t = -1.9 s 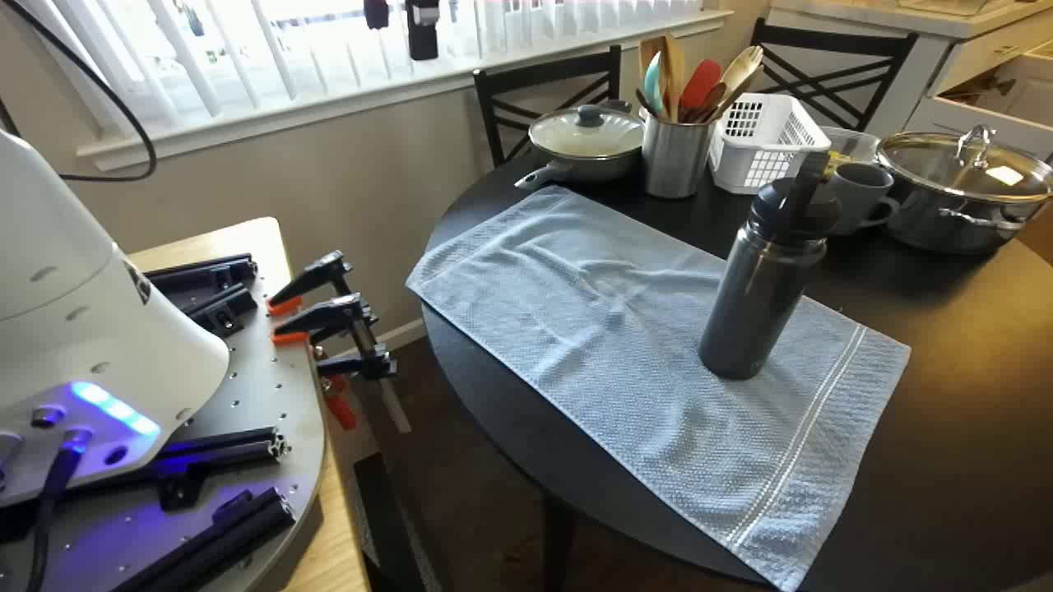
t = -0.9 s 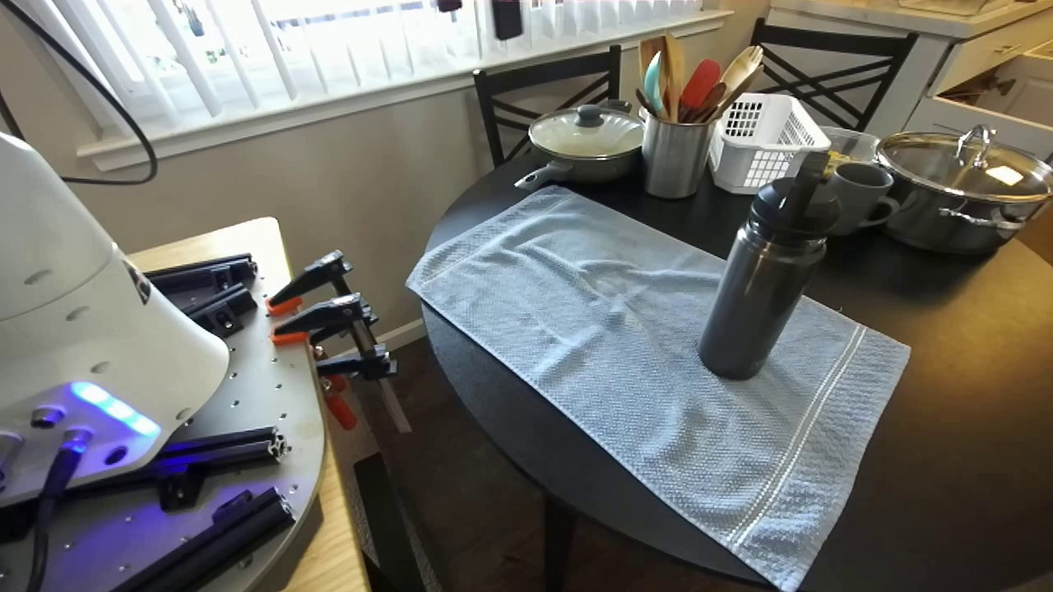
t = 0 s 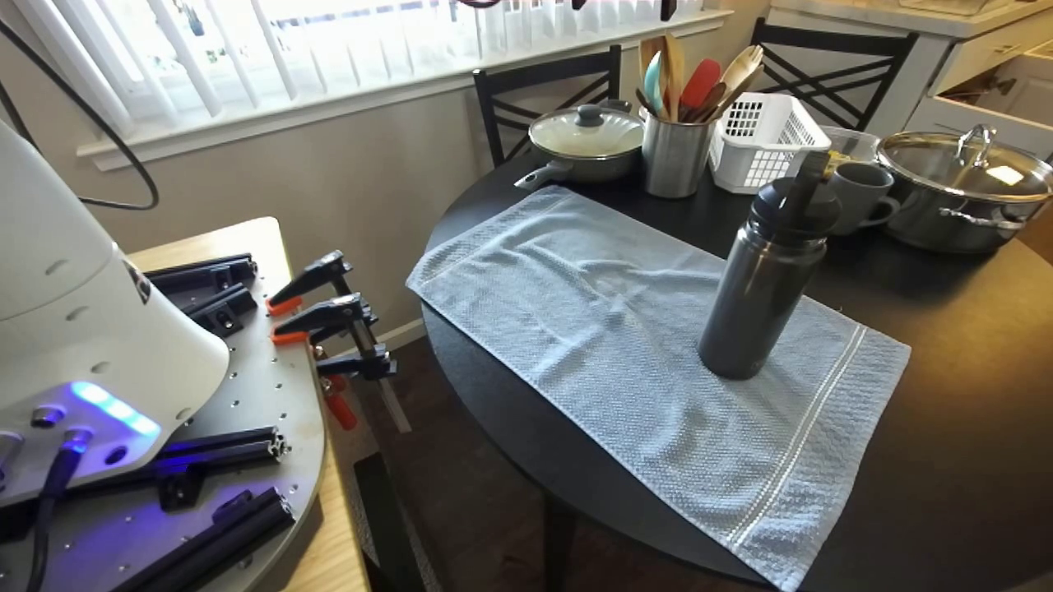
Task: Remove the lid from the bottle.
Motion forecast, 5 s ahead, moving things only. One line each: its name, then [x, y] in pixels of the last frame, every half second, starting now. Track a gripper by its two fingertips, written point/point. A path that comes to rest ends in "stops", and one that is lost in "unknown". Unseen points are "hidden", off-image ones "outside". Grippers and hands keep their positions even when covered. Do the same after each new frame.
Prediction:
gripper: [664, 18]/[584, 8] [670, 26]/[590, 15] [725, 86]/[634, 75] [779, 113]/[683, 108] [876, 143]/[761, 138] [886, 167]/[779, 153] [888, 154]/[784, 136] [876, 160]/[775, 139] [857, 179]/[764, 155] [841, 176]/[788, 163] [836, 171]/[812, 165]

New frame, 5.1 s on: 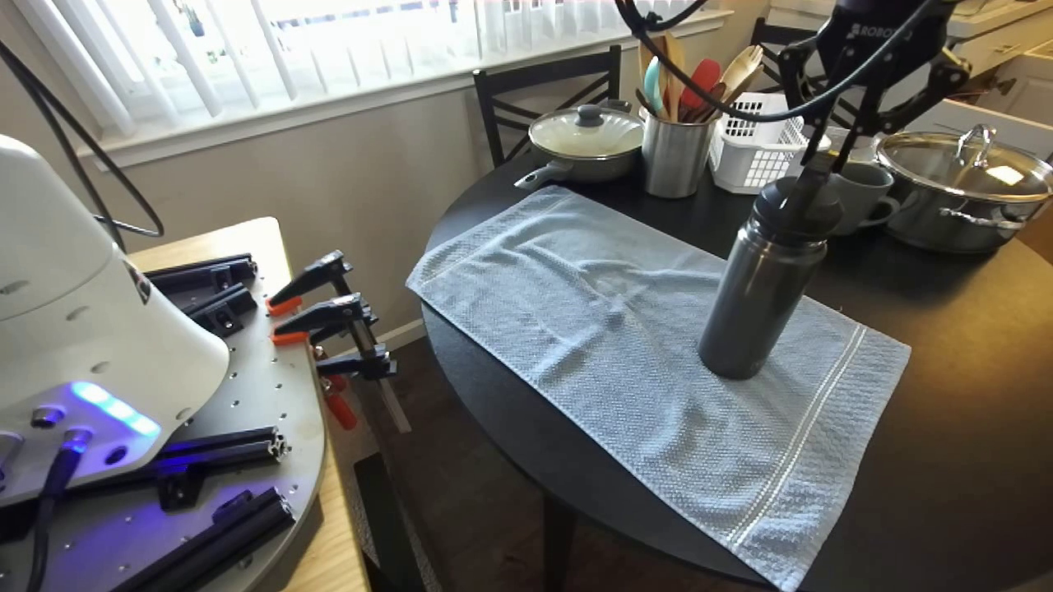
black bottle lid: [800, 202] [840, 165] [923, 8] [776, 3] [666, 54] [633, 141] [611, 197] [595, 226] [584, 243] [577, 256] [573, 265]
gripper: [835, 171]/[812, 165] [875, 127]/[848, 123] outside outside [683, 19]/[665, 19] [646, 107]/[631, 110] [615, 175]/[601, 174] [606, 198]/[592, 196] [592, 222]/[578, 220] [586, 237]/[573, 235] [589, 237]/[566, 235]

